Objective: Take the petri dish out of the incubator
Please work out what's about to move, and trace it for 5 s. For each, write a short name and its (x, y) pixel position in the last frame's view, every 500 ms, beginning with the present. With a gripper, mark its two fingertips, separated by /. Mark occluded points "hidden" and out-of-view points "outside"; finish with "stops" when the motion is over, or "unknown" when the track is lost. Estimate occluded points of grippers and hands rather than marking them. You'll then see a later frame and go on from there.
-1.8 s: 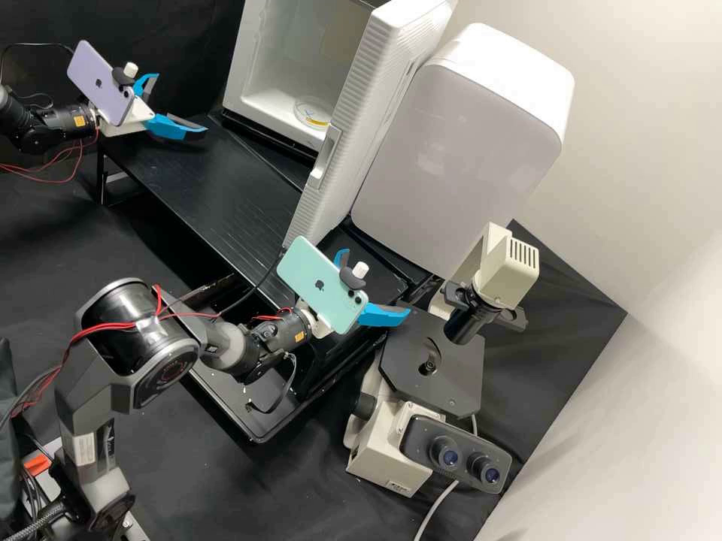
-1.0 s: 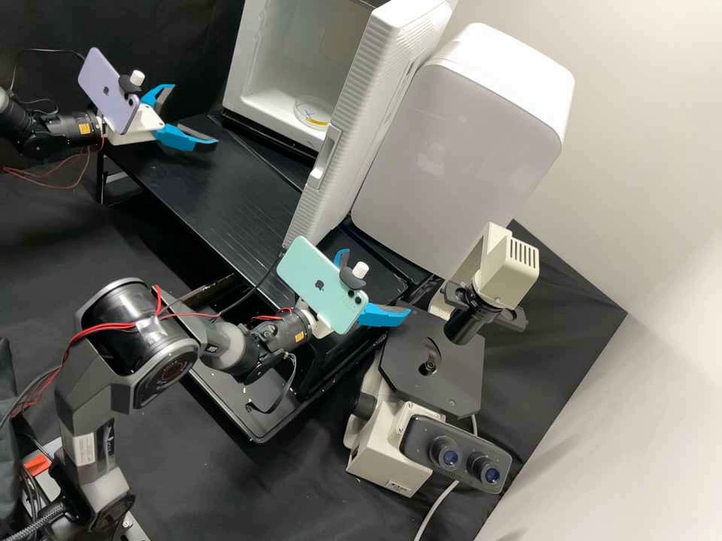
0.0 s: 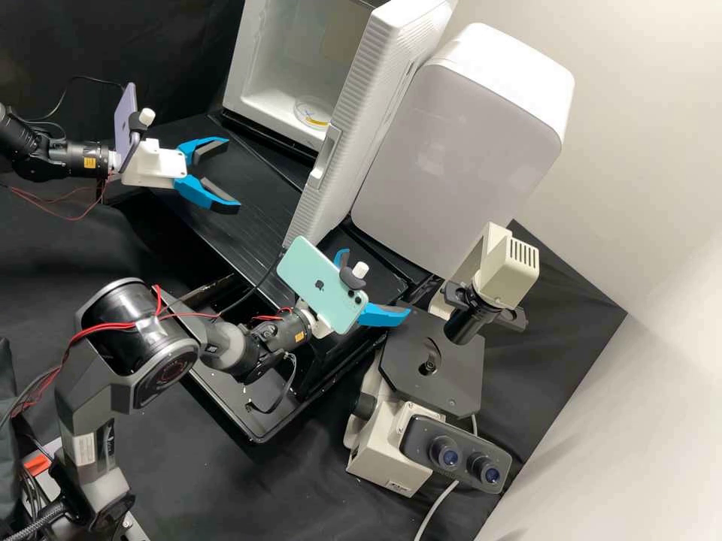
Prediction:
left gripper: (229, 141)/(241, 205) (238, 126)/(256, 188) (257, 108)/(281, 169) (279, 99)/(305, 157) (293, 101)/(320, 156) (298, 100)/(327, 152) (289, 89)/(324, 138) (288, 80)/(324, 129) (296, 81)/(328, 134) (300, 88)/(331, 137) (302, 87)/(332, 133)

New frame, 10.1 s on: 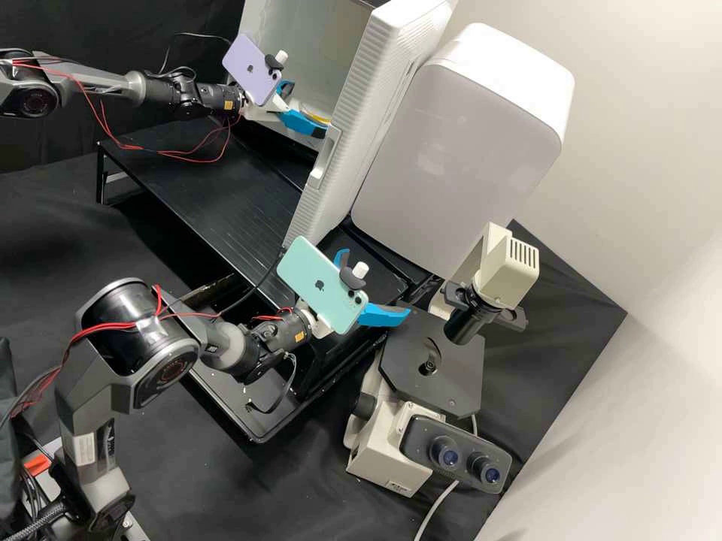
left gripper: (296, 83)/(332, 131) (298, 85)/(333, 132) (298, 85)/(333, 132) (298, 84)/(333, 131) (298, 83)/(333, 131) (298, 83)/(333, 130) (300, 83)/(332, 127) (301, 84)/(332, 124) (305, 86)/(331, 121) stops

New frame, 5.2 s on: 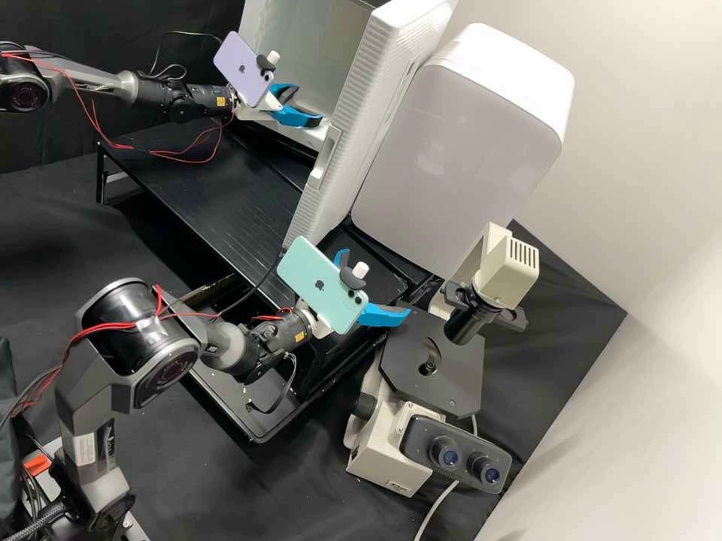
left gripper: (299, 87)/(324, 117) (295, 90)/(319, 121) (294, 90)/(320, 123) (292, 88)/(322, 125) (290, 83)/(324, 128) (289, 81)/(326, 131) stops

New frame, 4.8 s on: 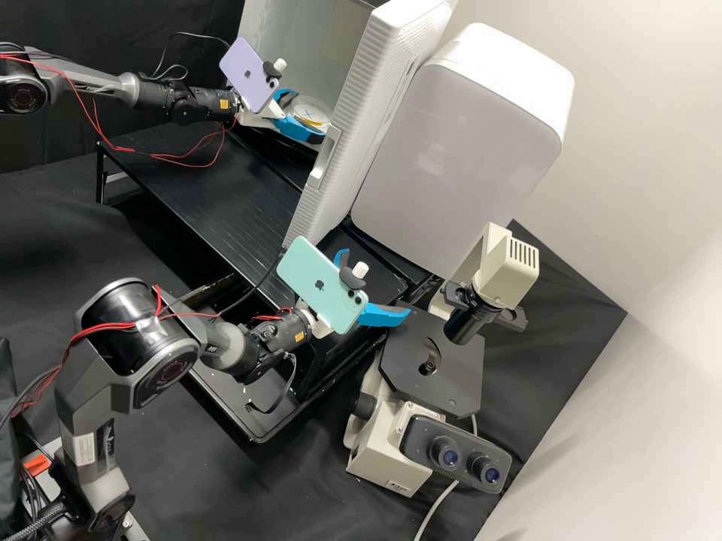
clear petri dish with yellow label: (311, 114) (314, 116) (315, 118) (313, 118) (307, 113) (299, 109) (299, 114) (299, 118) (300, 124) (294, 135) (271, 163)
left gripper: (299, 94)/(326, 135) (303, 98)/(326, 135) (308, 101)/(326, 136) (306, 101)/(325, 135) (298, 97)/(319, 129) (288, 93)/(311, 124) (289, 98)/(311, 129) (289, 102)/(311, 132) (287, 106)/(308, 138) (280, 116)/(299, 150) (257, 142)/(274, 177)

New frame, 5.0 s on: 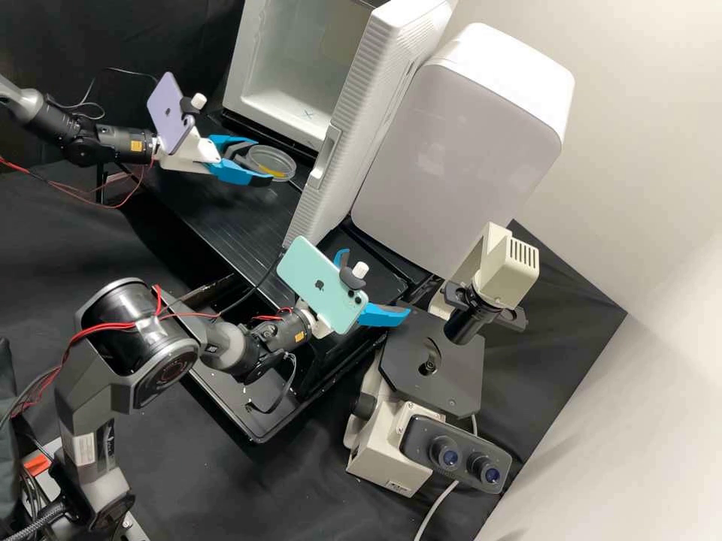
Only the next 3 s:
clear petri dish with yellow label: (271, 163) (253, 177) (241, 183) (237, 193) (233, 201) (232, 207) (232, 207)
left gripper: (257, 142)/(274, 177) (241, 154)/(253, 193) (230, 161)/(241, 197) (227, 171)/(236, 207) (224, 178)/(233, 214) (222, 177)/(232, 219) (217, 170)/(231, 223)

